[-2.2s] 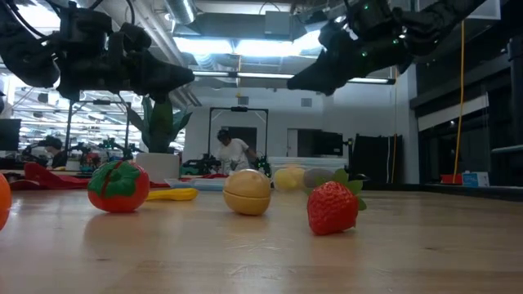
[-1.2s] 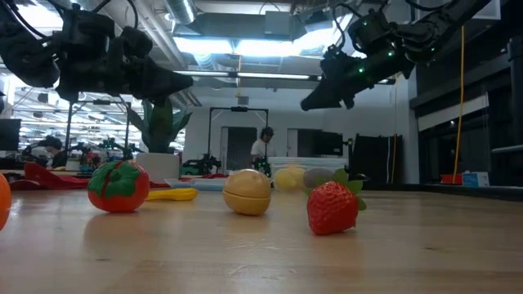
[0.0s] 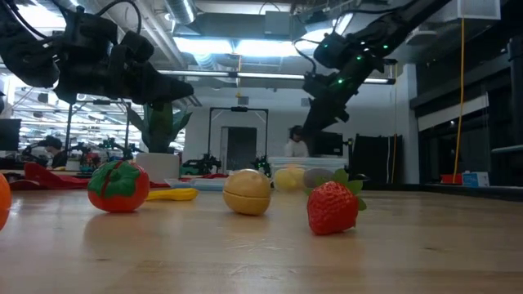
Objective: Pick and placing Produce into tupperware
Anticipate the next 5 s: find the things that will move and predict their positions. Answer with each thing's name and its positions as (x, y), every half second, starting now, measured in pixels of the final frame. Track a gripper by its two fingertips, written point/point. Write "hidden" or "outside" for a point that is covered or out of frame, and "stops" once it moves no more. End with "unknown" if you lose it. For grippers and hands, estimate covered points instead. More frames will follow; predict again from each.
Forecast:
robot's left gripper: (193, 91)/(191, 88) (193, 91)/(191, 88) (193, 91)/(191, 89) (193, 91)/(191, 89) (193, 91)/(191, 88) (193, 88)/(191, 85) (186, 66)/(183, 64) (171, 62)/(169, 61) (153, 46)/(145, 41) (124, 34)/(118, 30) (127, 44)/(120, 39)
robot's right gripper: (303, 132)/(306, 134) (305, 140)/(308, 142) (310, 160)/(313, 161) (311, 161)/(317, 163) (308, 158)/(314, 159) (303, 94)/(303, 100) (327, 75)/(317, 85) (354, 70)/(338, 84) (336, 84)/(316, 100) (294, 38)/(268, 69) (282, 38)/(260, 71)

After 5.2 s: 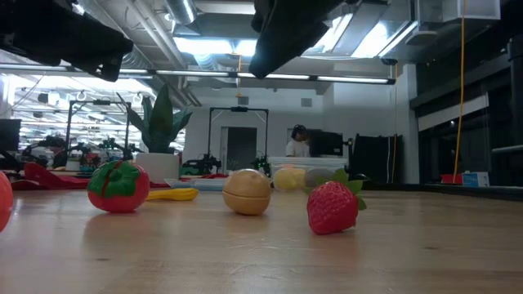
red toy strawberry: (334, 204) (334, 204) (334, 204) (334, 204) (334, 204) (334, 204) (335, 204) (312, 194) (315, 152) (318, 111) (328, 73)
robot's left gripper: (130, 46)/(122, 41) (129, 45)/(123, 41) (130, 46)/(123, 41) (130, 46)/(125, 42) (131, 46)/(124, 42) (132, 47)/(122, 41) (130, 46)/(125, 42) (130, 46)/(125, 42) (132, 47)/(123, 41) (141, 52)/(135, 48) (146, 57)/(143, 55)
robot's right gripper: (277, 42)/(259, 75) (296, 91)/(275, 108) (355, 177)/(312, 172) (354, 212)/(306, 197) (350, 233)/(303, 213) (347, 231)/(300, 212) (344, 229)/(316, 219) (315, 217)/(298, 212) (283, 150)/(275, 157) (298, 92)/(292, 97) (323, 68)/(319, 78)

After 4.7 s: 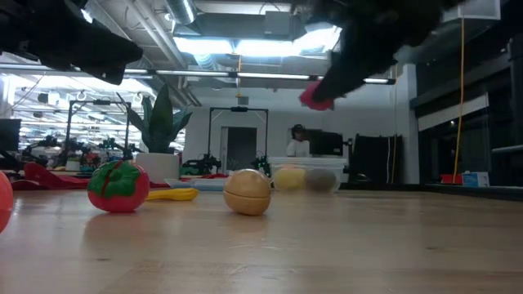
red toy strawberry: (320, 94) (333, 60) (340, 54) (331, 65) (337, 83) (341, 98) (337, 102) (333, 105) (321, 113) (319, 123) (316, 151)
robot's left gripper: (140, 54)/(135, 50) (149, 63)/(146, 62) (162, 77)/(159, 75) (178, 89)/(177, 87) (185, 94)/(184, 93) (184, 98)/(184, 98) (183, 101)/(183, 101) (181, 106)/(181, 105) (181, 108)/(180, 107) (178, 114)/(177, 113) (178, 114)/(177, 114)
robot's right gripper: (314, 100)/(310, 106) (328, 56)/(323, 67) (334, 46)/(328, 57) (323, 62)/(323, 70) (332, 90)/(340, 94) (329, 102)/(337, 107) (330, 105)/(339, 108) (324, 109)/(332, 113) (311, 115)/(319, 116) (312, 126)/(319, 127) (311, 154)/(317, 154)

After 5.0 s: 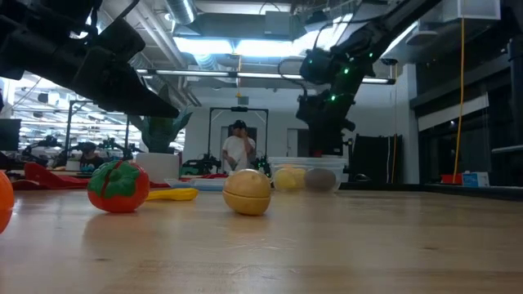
red toy strawberry: (316, 151) (315, 163) (315, 167) hidden hidden hidden hidden hidden hidden hidden hidden
robot's left gripper: (178, 114)/(177, 114) (178, 114)/(177, 114) (177, 116)/(177, 116) (176, 117)/(175, 117) (164, 99)/(160, 98) (157, 94)/(151, 91) (157, 95)/(151, 92) (155, 118)/(150, 114) (166, 145)/(162, 143) (163, 182)/(160, 183) (159, 205)/(158, 207)
robot's right gripper: (311, 154)/(317, 154) (307, 164)/(315, 164) (303, 162)/(311, 162) (301, 157)/(309, 157) (289, 128)/(297, 128) (297, 110)/(301, 115) (299, 99)/(302, 107) (299, 99)/(302, 107) (302, 108)/(305, 115) (303, 112)/(306, 118) (305, 116)/(308, 122)

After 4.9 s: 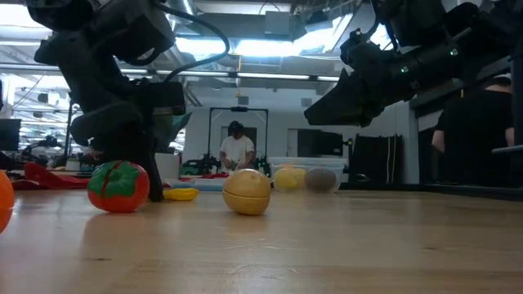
yellow toy banana: (169, 194) (175, 194) (171, 184) (180, 128) (177, 76) (174, 56) (174, 42) (185, 38) (205, 48) stops
robot's left gripper: (159, 204)/(157, 206) (157, 207)/(157, 207) (156, 196)/(156, 196) (174, 130)/(174, 130) (178, 80)/(178, 80) (170, 61)/(170, 61) (170, 45)/(170, 45) (184, 47)/(184, 47) (205, 56)/(205, 56) stops
robot's right gripper: (305, 116)/(308, 123) (305, 116)/(308, 123) (305, 118)/(308, 124) (306, 116)/(308, 123) (305, 114)/(307, 121) (303, 110)/(305, 117) (292, 40)/(291, 51) (255, 41)/(255, 52) (211, 28)/(215, 38) (209, 21)/(213, 33) (196, 31)/(201, 41)

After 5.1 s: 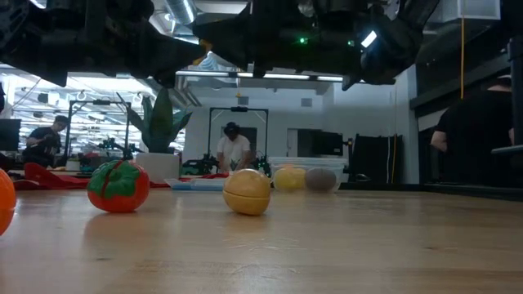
yellow toy banana: (206, 44) (206, 45) (206, 46) (210, 47) (218, 49) (226, 51) (268, 51) (314, 56) (352, 69) (358, 86) (351, 84)
robot's left gripper: (205, 53)/(205, 53) (205, 56)/(205, 56) (205, 55)/(203, 51) (206, 63)/(198, 56) (202, 59)/(194, 51) (201, 67)/(192, 60) stops
robot's right gripper: (195, 32)/(201, 42) (197, 41)/(198, 43) (197, 42)/(198, 43) (198, 44)/(199, 45) (214, 45)/(214, 46) (219, 49)/(220, 50) (241, 56)/(242, 57) (316, 51)/(316, 51) (341, 68)/(341, 68) (351, 84)/(352, 85) (339, 84)/(340, 84)

